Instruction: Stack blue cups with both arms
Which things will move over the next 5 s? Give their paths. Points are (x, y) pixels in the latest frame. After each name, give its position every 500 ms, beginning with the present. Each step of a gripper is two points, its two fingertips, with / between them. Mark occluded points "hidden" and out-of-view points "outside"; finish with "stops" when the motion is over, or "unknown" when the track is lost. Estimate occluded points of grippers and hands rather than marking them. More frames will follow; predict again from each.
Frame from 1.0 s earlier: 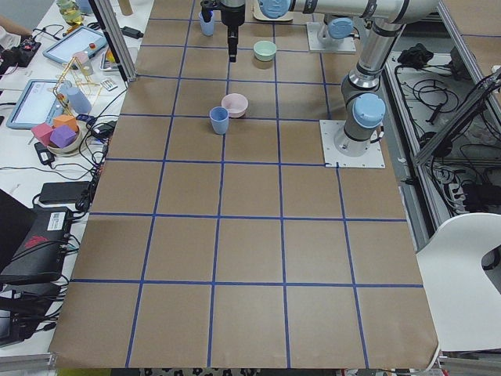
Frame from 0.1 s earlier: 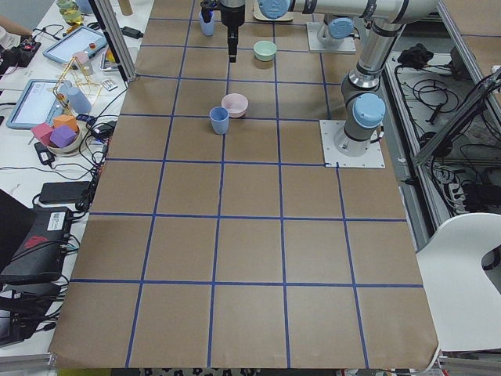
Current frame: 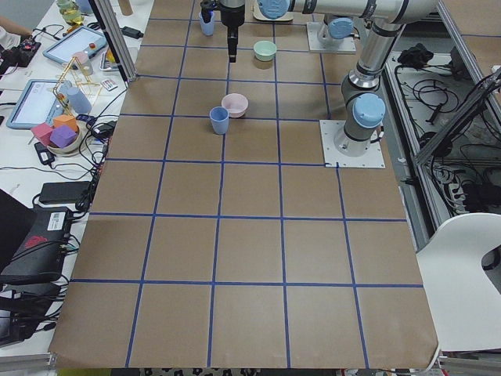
blue cup: (219, 121) (219, 121) (219, 121) (219, 121) (214, 114) (208, 107) (213, 97) (228, 86) (244, 74) (252, 69) (252, 69)
blue cup: (207, 23) (207, 23) (207, 23) (207, 23) hidden hidden hidden hidden (209, 20) (214, 11) (223, 15)
right gripper: (233, 62)/(233, 59) (228, 70)/(228, 65) (222, 82)/(223, 77) (213, 106)/(214, 100) (209, 104)/(210, 100) (206, 97)/(206, 93) (212, 88)/(212, 85) (227, 77)/(226, 75) (242, 67)/(241, 64) (243, 61)/(242, 57) (242, 57)/(241, 53)

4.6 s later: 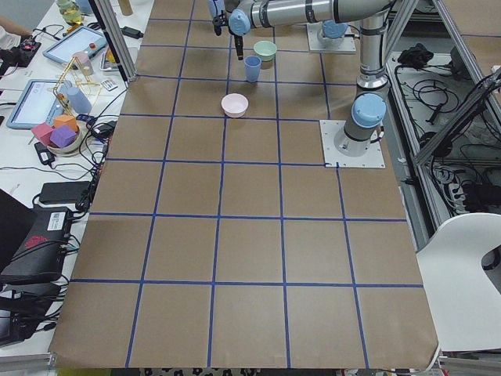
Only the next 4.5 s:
blue cup: (216, 7) (226, 19) (236, 30) (243, 39) (247, 47) (250, 53) (251, 55) (252, 58) stops
left gripper: outside outside (235, 25)/(240, 25) (238, 30)/(243, 30) (242, 38)/(247, 38) (244, 43)/(250, 43) outside outside outside outside
right gripper: (240, 60)/(240, 56) (242, 55)/(242, 52) (244, 51)/(244, 48) (240, 52)/(241, 48) (234, 54)/(234, 50) stops

